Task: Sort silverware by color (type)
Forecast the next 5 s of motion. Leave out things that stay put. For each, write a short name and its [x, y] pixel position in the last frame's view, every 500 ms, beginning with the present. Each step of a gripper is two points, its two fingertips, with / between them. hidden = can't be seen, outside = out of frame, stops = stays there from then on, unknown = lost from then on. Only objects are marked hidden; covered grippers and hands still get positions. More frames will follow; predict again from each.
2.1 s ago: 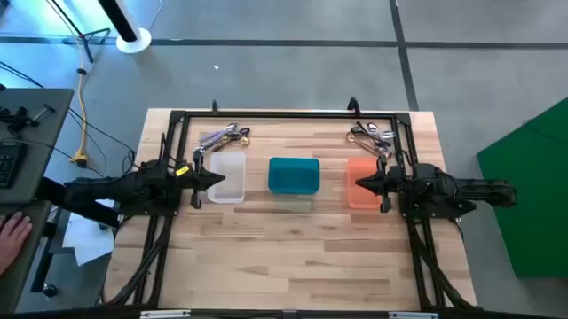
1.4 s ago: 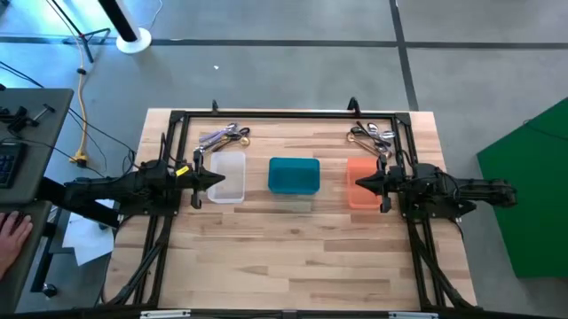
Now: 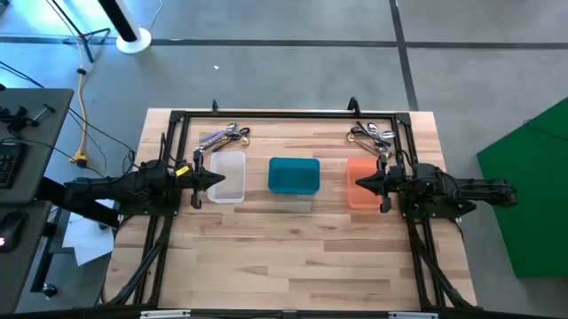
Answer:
robot's left gripper: [225, 179]/[225, 179] [225, 179]/[225, 179] [225, 179]/[225, 179] [225, 179]/[225, 179] [225, 179]/[225, 179] [225, 179]/[225, 179] [225, 179]/[225, 179] [225, 179]/[225, 179] [225, 179]/[225, 179] [225, 179]/[225, 179] [194, 145]/[194, 145]
robot's right gripper: [355, 182]/[355, 182] [355, 182]/[355, 182] [355, 182]/[355, 182] [355, 182]/[355, 182] [355, 182]/[355, 182] [366, 171]/[366, 171] [386, 153]/[386, 153] [389, 142]/[389, 142] [355, 127]/[355, 127] [348, 130]/[348, 130] [348, 130]/[348, 130]

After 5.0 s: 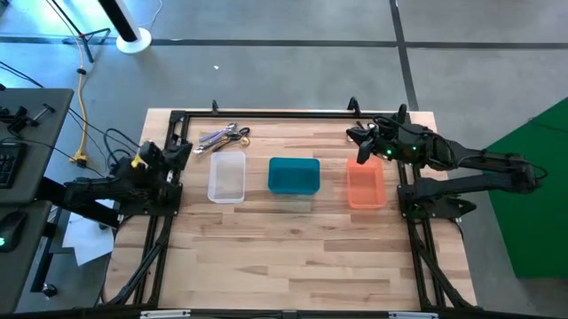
robot's left gripper: [194, 145]/[194, 145] [214, 136]/[214, 136] [236, 134]/[236, 138] [242, 137]/[242, 140] [242, 141]/[242, 145] [243, 144]/[243, 144] [243, 144]/[243, 144] [243, 143]/[243, 143] [243, 141]/[243, 141] stops
robot's right gripper: [348, 130]/[348, 130] [349, 122]/[349, 122] [340, 135]/[340, 135] [333, 145]/[333, 145] [326, 146]/[326, 146] [326, 146]/[326, 146] [326, 146]/[326, 146] [330, 126]/[330, 125] [358, 129]/[364, 128] [365, 141]/[371, 140] [364, 140]/[370, 140]

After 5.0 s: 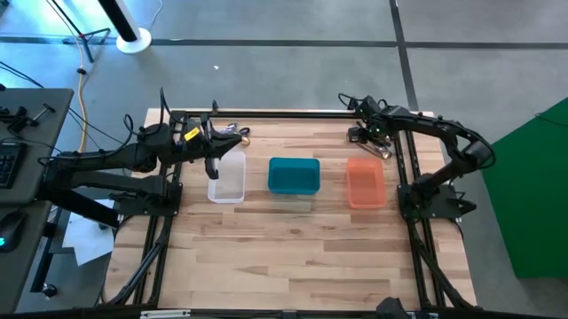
robot's left gripper: [242, 138]/[242, 138] [239, 127]/[239, 127] stops
robot's right gripper: [364, 140]/[370, 140] [366, 140]/[373, 139] [370, 136]/[376, 137] [370, 138]/[376, 138] [369, 135]/[375, 136] [374, 133]/[379, 135] [373, 137]/[374, 138] [366, 139]/[366, 139] [359, 141]/[359, 141] [363, 145]/[370, 145] [363, 144]/[370, 144]

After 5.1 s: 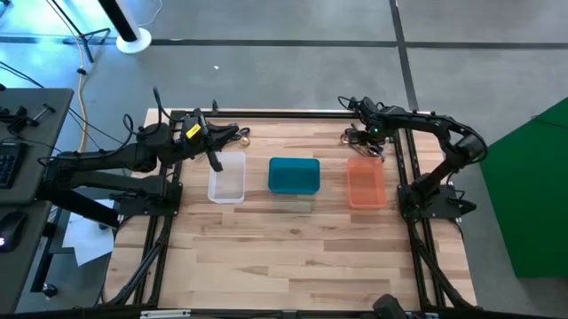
black spoon: [362, 140] [362, 140] [362, 140] [362, 140] [361, 140] [361, 140] [360, 141] [359, 142] [357, 139] [347, 128] [337, 116]
robot's right gripper: [363, 144]/[369, 144] [362, 145]/[369, 145] [364, 148]/[370, 148] [364, 145]/[370, 145] [365, 145]/[370, 146] [367, 147]/[367, 147] [367, 150]/[367, 150] [368, 155]/[368, 155] [368, 153]/[368, 153] [365, 141]/[365, 141] [339, 123]/[339, 123]

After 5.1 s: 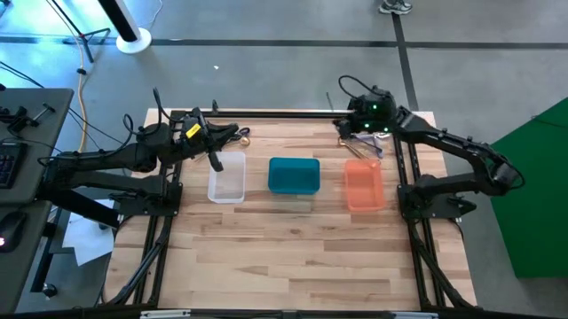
black spoon: [335, 113] [311, 135] [305, 157] [305, 160] [300, 158] [296, 156] [296, 156] [296, 157] [291, 153] [270, 149] [246, 152]
robot's left gripper: [238, 127]/[238, 127] [242, 138]/[242, 138] [243, 154]/[243, 154] [244, 151]/[244, 151] [262, 157]/[262, 158] [288, 148]/[288, 159] [300, 151]/[300, 164] [300, 153]/[300, 156] [299, 154]/[299, 154] [272, 144]/[272, 144] [244, 152]/[244, 152]
robot's right gripper: [331, 122]/[331, 122] [306, 143]/[306, 143] [302, 163]/[302, 163] [302, 167]/[302, 167] [301, 164]/[301, 164] [292, 164]/[292, 164] [292, 164]/[292, 164] [292, 165]/[292, 165] [292, 164]/[292, 164] [303, 151]/[303, 139] [310, 144]/[310, 131]

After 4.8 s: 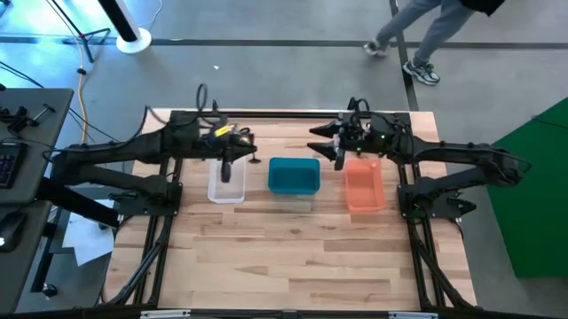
black spoon: [253, 151] [237, 153] [236, 153] [225, 159] [218, 168] [224, 176] [227, 182] stops
robot's left gripper: [255, 149]/[255, 149] [237, 150]/[237, 150] [237, 150]/[237, 150] [230, 148]/[230, 148] [228, 159]/[228, 159] [230, 174]/[230, 174] [228, 181]/[228, 181] [227, 182]/[227, 182] [227, 179]/[230, 181] [228, 175]/[233, 179] [226, 137]/[230, 142]
robot's right gripper: [308, 143]/[310, 131] [310, 162]/[308, 145] [310, 166]/[307, 149] [310, 166]/[307, 148] [308, 159]/[308, 142] stops

